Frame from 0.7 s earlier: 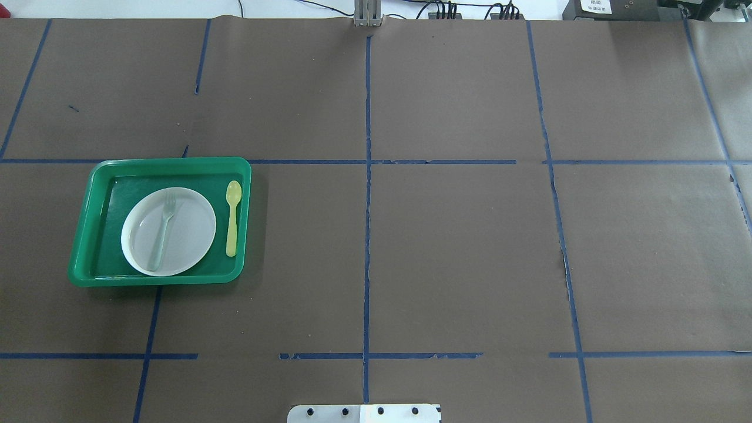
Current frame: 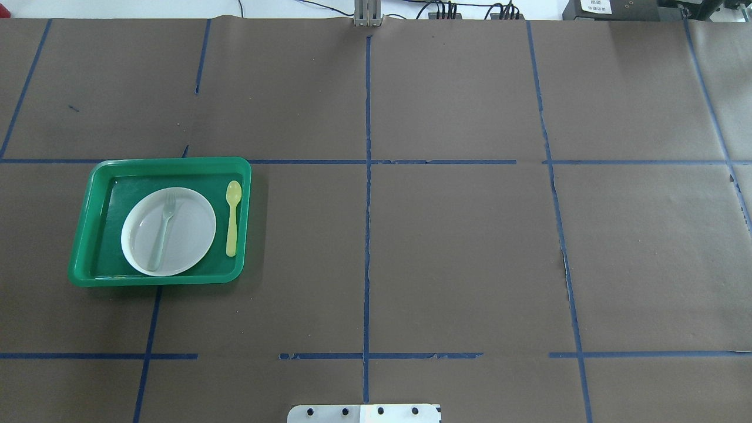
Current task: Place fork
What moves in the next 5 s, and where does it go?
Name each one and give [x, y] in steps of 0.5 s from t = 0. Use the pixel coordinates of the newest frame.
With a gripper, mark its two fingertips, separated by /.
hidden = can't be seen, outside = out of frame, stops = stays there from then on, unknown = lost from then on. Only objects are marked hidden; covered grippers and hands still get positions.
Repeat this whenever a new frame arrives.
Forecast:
pale translucent plastic fork: [163, 233] [163, 233] [163, 233] [163, 233] [163, 233] [163, 233] [163, 233] [163, 233] [165, 232] [149, 209] [115, 211]
robot's left gripper: outside outside outside/[22, 168] [63, 183]/[108, 181] [119, 200]/[162, 198] [138, 221]/[180, 220] [145, 230]/[183, 230] [150, 233]/[180, 233] [166, 240]/[174, 240] [148, 217]/[156, 216] [107, 215]/[115, 215]

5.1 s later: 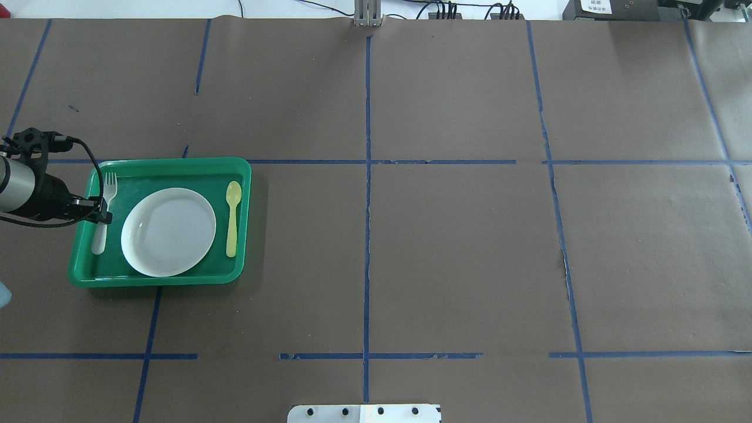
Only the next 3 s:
robot's left gripper: [102, 219]/[111, 219] [88, 223]/[114, 223] [31, 213]/[74, 212] outside outside outside outside

